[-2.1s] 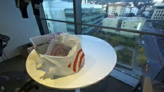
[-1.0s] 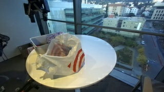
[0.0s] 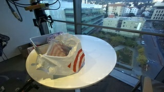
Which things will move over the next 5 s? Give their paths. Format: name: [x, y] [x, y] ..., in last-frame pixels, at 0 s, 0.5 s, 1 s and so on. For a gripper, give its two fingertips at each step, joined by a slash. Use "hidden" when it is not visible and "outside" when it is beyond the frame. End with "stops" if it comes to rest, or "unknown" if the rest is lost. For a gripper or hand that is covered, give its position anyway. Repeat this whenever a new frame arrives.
gripper: [52, 28]/[42, 31] [52, 27]/[43, 30] [55, 27]/[46, 28] [52, 35]/[42, 35] [53, 45]/[45, 45] [58, 46]/[50, 46] [59, 47]/[52, 47] [59, 50]/[52, 49] [54, 51]/[52, 50] [47, 50]/[47, 49] [45, 43]/[45, 43]

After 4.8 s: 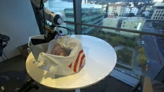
black bowl: [39, 43] [34, 32] [28, 29] [29, 32] [33, 35] [37, 38] [42, 44] [47, 49] [52, 50] [54, 55] [53, 63]
gripper: [47, 46]/[46, 46] [42, 36]/[41, 36] [35, 31]/[34, 30] [32, 39]/[32, 39] [33, 43]/[33, 42] [34, 45]/[35, 45] [35, 50]/[36, 49] [39, 51]/[40, 51] [44, 51]/[45, 51] [50, 54]/[51, 54] [51, 50]/[56, 49]

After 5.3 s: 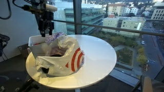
purple checkered cloth: [55, 38] [55, 38] [55, 38] [55, 38] [55, 39] [55, 39] [55, 38] [54, 37] [51, 32] [45, 25] [41, 23]
gripper: [45, 37]/[51, 36] [44, 31]/[45, 29] [51, 31]/[49, 29] [53, 37]/[50, 35] [54, 42]/[50, 41] [53, 42]/[51, 41] [53, 44]/[53, 44] [54, 37]/[54, 37] [49, 22]/[49, 22] [36, 0]/[37, 1] outside

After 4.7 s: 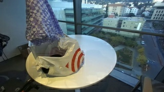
purple checkered cloth: [43, 22] [40, 24] [37, 25] [44, 28] [51, 37] [53, 44] [57, 46] [60, 46] [59, 48] [58, 50] [58, 53]
white plastic bag with red target logo: [61, 57] [61, 57] [61, 57] [61, 57] [61, 58] [61, 58] [62, 58] [62, 59] [61, 60] stops
gripper: outside outside outside outside [42, 14]/[43, 15] [47, 28]/[48, 29] [59, 30]/[60, 30] [63, 28]/[63, 28] [61, 32]/[62, 32] [58, 45]/[58, 45] [54, 50]/[55, 50]

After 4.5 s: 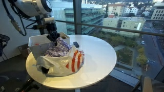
purple checkered cloth: [58, 51] [58, 53] [58, 55] [58, 56] [58, 55] stops
gripper: [57, 45]/[58, 45] [54, 50]/[55, 50] [58, 60]/[59, 59] [57, 55]/[61, 53] [54, 45]/[58, 42] [55, 44]/[59, 40] [60, 43]/[66, 39] [64, 47]/[69, 43] [66, 49]/[71, 45] [64, 52]/[70, 49] [62, 55]/[68, 51]

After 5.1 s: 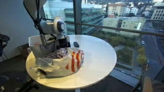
purple checkered cloth: [57, 55] [56, 56] [56, 56] [56, 56] [56, 58] [55, 60] [51, 60] [50, 58] stops
white plastic bag with red target logo: [60, 62] [60, 62] [60, 62] [60, 62] [61, 60] [60, 60] [57, 58] stops
gripper: [62, 55]/[68, 52] [64, 55]/[67, 54] [66, 53]/[66, 53] [68, 48]/[68, 48] [71, 39]/[71, 39] [67, 37]/[67, 37] [63, 33]/[63, 33] [60, 31]/[61, 30] [54, 36]/[59, 31] [45, 32]/[50, 28] [41, 29]/[44, 26]

